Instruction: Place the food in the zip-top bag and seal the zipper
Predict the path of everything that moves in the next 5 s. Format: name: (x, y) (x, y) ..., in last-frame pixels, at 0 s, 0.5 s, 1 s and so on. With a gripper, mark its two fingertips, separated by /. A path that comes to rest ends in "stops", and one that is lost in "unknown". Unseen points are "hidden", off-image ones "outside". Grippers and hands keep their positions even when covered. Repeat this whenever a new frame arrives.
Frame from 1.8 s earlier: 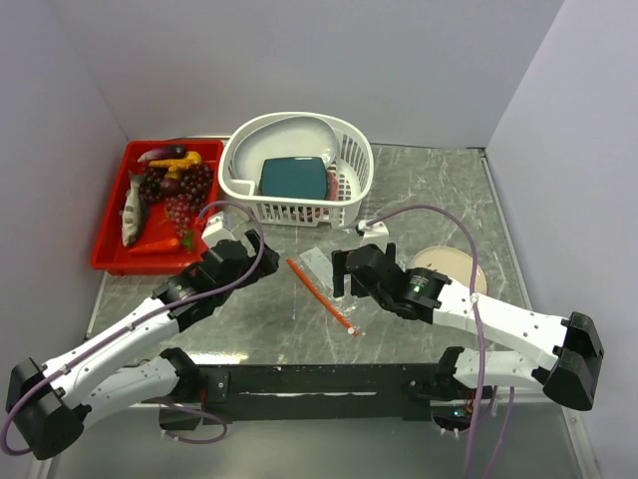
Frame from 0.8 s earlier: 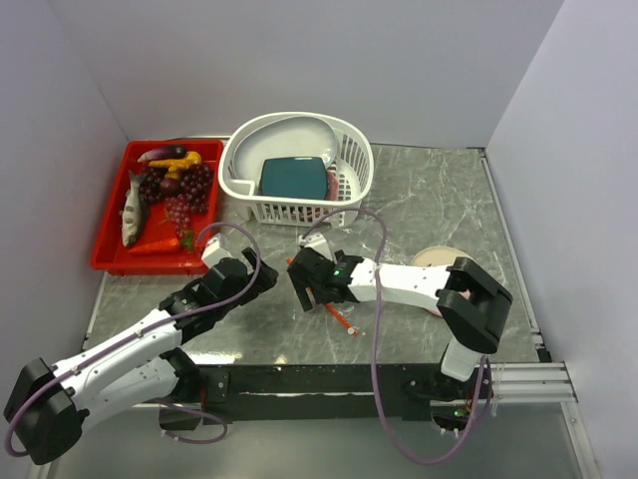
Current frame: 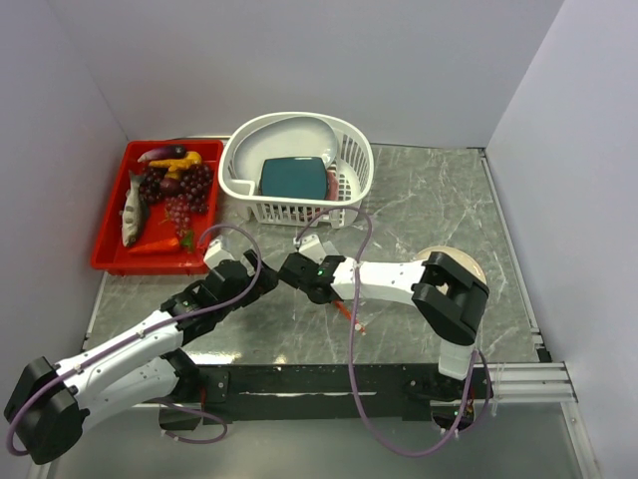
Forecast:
clear zip-top bag with orange zipper: (347, 279) (341, 270) (337, 269) (334, 259) (328, 265) (323, 265) (324, 265) (325, 263) (319, 258) (298, 243) (289, 238)
orange carrot with green leaves: (161, 245) (161, 245) (161, 245) (161, 245) (161, 245) (161, 245) hidden hidden (181, 197) (217, 183) (260, 185)
robot's left gripper: (252, 289)/(278, 274) (273, 286)/(294, 276) (290, 273)/(304, 267) (286, 271)/(286, 271) (277, 259)/(289, 255) (188, 234)/(203, 214) (182, 251)/(193, 238) (183, 236)/(183, 236) (182, 203)/(182, 203) (226, 186)/(226, 186) (262, 189)/(262, 189)
robot's right gripper: (332, 288)/(332, 288) (318, 273)/(318, 273) (309, 275)/(309, 275) (326, 245)/(326, 245) (310, 257)/(310, 257) (303, 248)/(303, 248) (307, 250)/(307, 250) (309, 249)/(309, 249) (303, 245)/(303, 245) (291, 226)/(291, 226) (278, 211)/(278, 211)

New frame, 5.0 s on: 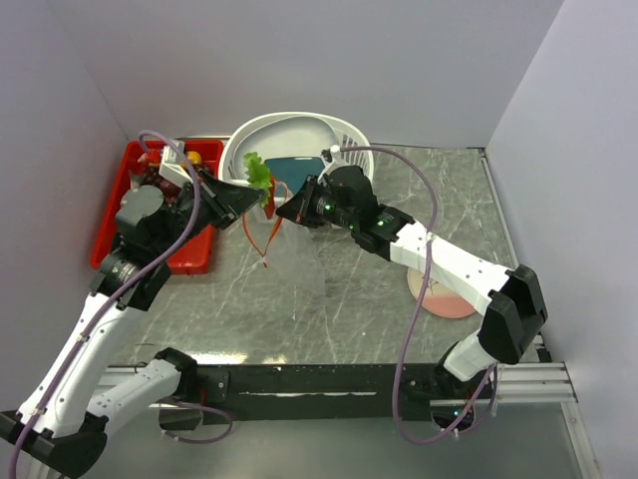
clear zip-top bag with orange zipper: (289, 237) (295, 237) (304, 239) (314, 247) (322, 256) (335, 263) (345, 266) (344, 268) (343, 268) stops
orange carrot with green leaves: (263, 186) (280, 217) (312, 258) (321, 257) (327, 260) (347, 266) (362, 271) stops
grey fish: (134, 210) (134, 210) (134, 210) hidden hidden hidden (135, 208) (138, 205) (148, 198) (154, 206) (155, 210)
robot's left gripper: (264, 190)/(264, 190) (281, 220)/(281, 220) (277, 224)/(295, 210) (201, 196)/(222, 177) (144, 214)/(163, 192) (120, 213)/(145, 197) (116, 226)/(137, 211) (134, 219)/(137, 216) (139, 199)/(139, 199) (141, 229)/(158, 210) (136, 231)/(156, 212)
robot's right gripper: (278, 210)/(278, 210) (291, 209)/(291, 209) (299, 215)/(299, 215) (313, 228)/(313, 228) (324, 244)/(324, 244) (336, 249)/(336, 249) (332, 252)/(332, 252) (331, 253)/(331, 253) (329, 253)/(329, 253) (318, 257)/(318, 257) (323, 256)/(323, 256)

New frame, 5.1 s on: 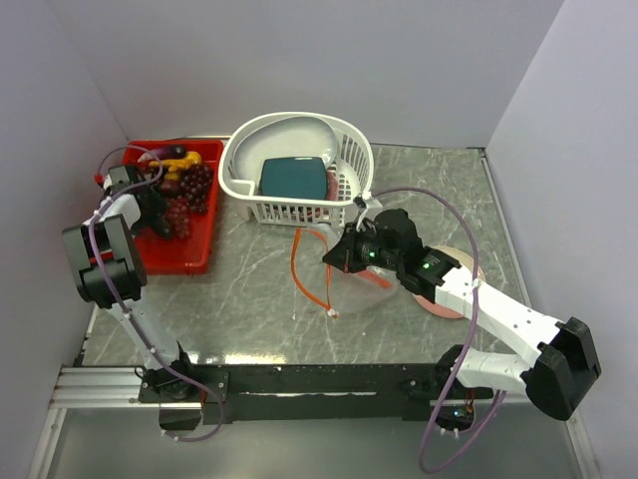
clear zip-top bag with orange zipper: (342, 271) (341, 271) (340, 272) (321, 264) (290, 247) (296, 245) (292, 244) (288, 241) (289, 239) (318, 252) (334, 270)
orange carrot with green leaves: (360, 271) (359, 271) (359, 271) (337, 270) (294, 259) (304, 257) (303, 260) (300, 255) (306, 249) (340, 259) (360, 270)
grey fish: (155, 210) (154, 208) (143, 181) (224, 197) (262, 211) (267, 225) (269, 235) (272, 246) (281, 253) (311, 264) (327, 280)
robot's left gripper: (141, 232)/(161, 213) (150, 219)/(153, 215) (144, 194)/(149, 189) (238, 211)/(243, 206) (264, 228)/(269, 224) (268, 242)/(274, 238) (267, 247)/(274, 243) (266, 239)/(289, 228) (237, 234)/(253, 226) (185, 211)/(202, 194) (158, 211)/(177, 194)
robot's right gripper: (324, 258)/(324, 258) (323, 258)/(323, 258) (321, 260)/(321, 260) (306, 255)/(306, 255) (286, 228)/(286, 228) (286, 220)/(286, 220) (282, 215)/(282, 215) (284, 210)/(284, 210) (291, 212)/(291, 212) (331, 223)/(331, 223) (327, 246)/(327, 246)

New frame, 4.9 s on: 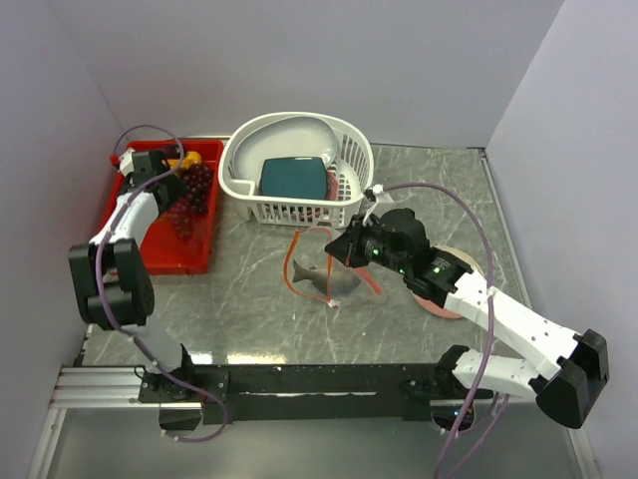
clear zip-top bag with orange zipper: (334, 269) (337, 270) (337, 270) (337, 270) (337, 270) (332, 267) (325, 262) (295, 246) (292, 243) (283, 240) (276, 236)
orange carrot with green leaves: (360, 270) (362, 269) (362, 269) (362, 269) (362, 269) (357, 267) (349, 263) (317, 253) (319, 246) (310, 245) (299, 244)
grey fish: (327, 279) (329, 280) (329, 280) (329, 280) (329, 280) (324, 278) (318, 274) (290, 263) (283, 258) (276, 254) (269, 252)
bunch of red grapes: (178, 216) (178, 216) (176, 218) (176, 217) (178, 217) (172, 215) (163, 212) (178, 199) (199, 202) (235, 189) (243, 192)
dark red plum: hidden (170, 187) (170, 187) (170, 187) (170, 187) (169, 194) (167, 205) stops
robot's left gripper: (160, 210)/(179, 193) (148, 223)/(157, 210) (154, 230)/(158, 218) (153, 225)/(156, 217) (151, 217)/(151, 217) (134, 189)/(134, 189) (137, 175)/(137, 175) (150, 155)/(150, 155) (185, 135)/(185, 135) (224, 139)/(224, 139) (239, 139)/(239, 139)
robot's right gripper: (327, 247)/(327, 247) (327, 250)/(327, 250) (325, 252)/(325, 252) (324, 251)/(324, 251) (324, 253)/(324, 253) (325, 251)/(325, 251) (313, 239)/(313, 239) (294, 224)/(294, 224) (280, 221)/(280, 221) (273, 211)/(273, 211) (271, 205)/(271, 205)

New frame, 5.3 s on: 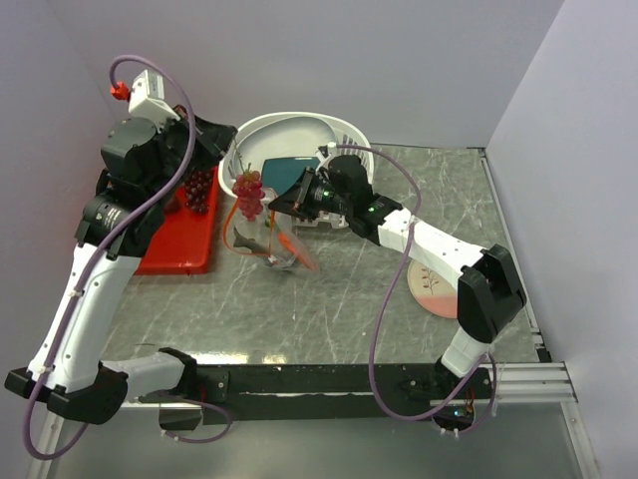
clear zip-top bag with orange zipper: (272, 235) (272, 232) (279, 232) (290, 236) (312, 250) (331, 263) (326, 263) (326, 263) (324, 260) (322, 252) (320, 246)
orange carrot with green leaves: (292, 243) (292, 243) (297, 240) (308, 244) (333, 257) (356, 269) (348, 267) (348, 267) (347, 265) (346, 262) (346, 258)
grey fish: (264, 250) (264, 249) (270, 249) (283, 253) (306, 266) (324, 281) (318, 281) (318, 281) (315, 278) (311, 268) (310, 260)
bunch of red grapes: (248, 194) (251, 201) (276, 229) (296, 243) (318, 256) (338, 270) (330, 261) stops
dark red plum: (166, 204) hidden hidden hidden (166, 204) (166, 204) (166, 204) (166, 204) hidden (292, 224) (301, 239)
robot's left gripper: (235, 128)/(235, 128) (243, 141)/(243, 141) (259, 162)/(264, 160) (233, 169)/(258, 157) (158, 176)/(172, 159) (160, 202)/(171, 180) (164, 211)/(172, 189) (164, 211)/(171, 196) (187, 187)/(201, 173) (270, 215)/(287, 210) (288, 236)/(309, 231)
robot's right gripper: (270, 205)/(270, 205) (273, 201)/(273, 201) (282, 195)/(282, 195) (296, 197)/(296, 197) (330, 216)/(330, 216) (329, 236)/(329, 236) (327, 237)/(327, 237) (326, 237)/(326, 237) (326, 234)/(326, 234) (318, 214)/(318, 214) (317, 208)/(317, 208)

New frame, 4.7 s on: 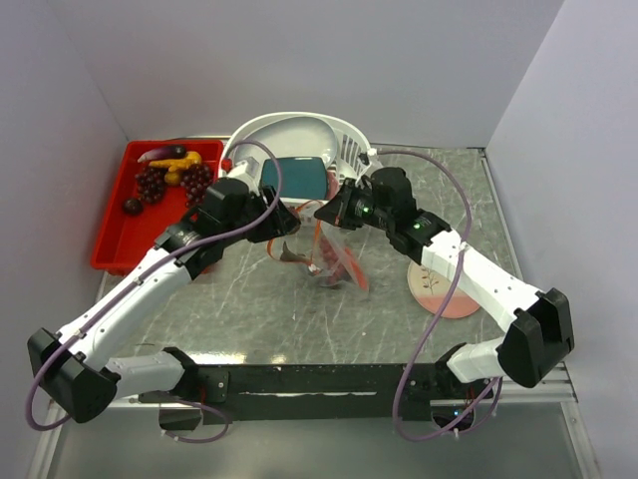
bunch of red grapes: (330, 259) (331, 255) (331, 252) stops
dark red plum: (292, 224) (306, 247) (321, 257) (326, 266) stops
yellow ginger root: (172, 165) (172, 165) (172, 165) (172, 165) (172, 165) (172, 165) (168, 164) (184, 169) (241, 194) (290, 241) (303, 242)
robot's left gripper: (280, 225)/(297, 221) (288, 236)/(316, 230) (249, 201)/(275, 188) (174, 167)/(187, 149) (165, 176)/(174, 157) (177, 173)/(180, 164) (175, 167)/(177, 162) (183, 175)/(185, 171) (241, 207)/(244, 205) (285, 255)/(289, 254) (298, 258)/(302, 256)
robot's right gripper: (316, 213)/(316, 213) (318, 208)/(318, 208) (326, 213)/(326, 213) (335, 222)/(335, 222) (332, 226)/(332, 226) (330, 226)/(330, 226) (330, 226)/(330, 226) (330, 225)/(330, 225) (330, 227)/(330, 227) (326, 221)/(326, 221) (326, 226)/(326, 226)

